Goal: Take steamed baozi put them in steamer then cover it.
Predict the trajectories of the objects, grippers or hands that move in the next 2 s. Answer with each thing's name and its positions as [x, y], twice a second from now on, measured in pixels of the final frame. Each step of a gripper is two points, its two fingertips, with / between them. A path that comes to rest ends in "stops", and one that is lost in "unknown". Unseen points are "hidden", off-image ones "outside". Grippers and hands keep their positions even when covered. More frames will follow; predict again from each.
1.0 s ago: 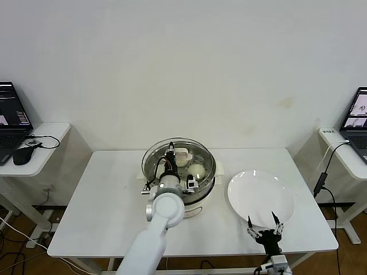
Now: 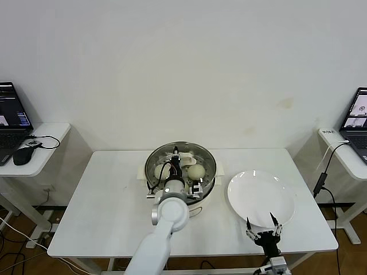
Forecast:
robot's left gripper: [178, 135]/[178, 136] [177, 135]/[177, 137] [178, 132]/[180, 143] [159, 140]/[169, 158] [118, 173]/[144, 184]
robot's right gripper: [273, 205]/[250, 209] [272, 205]/[250, 209] [271, 206]/[248, 210] [269, 207]/[246, 211] [263, 209]/[240, 215]

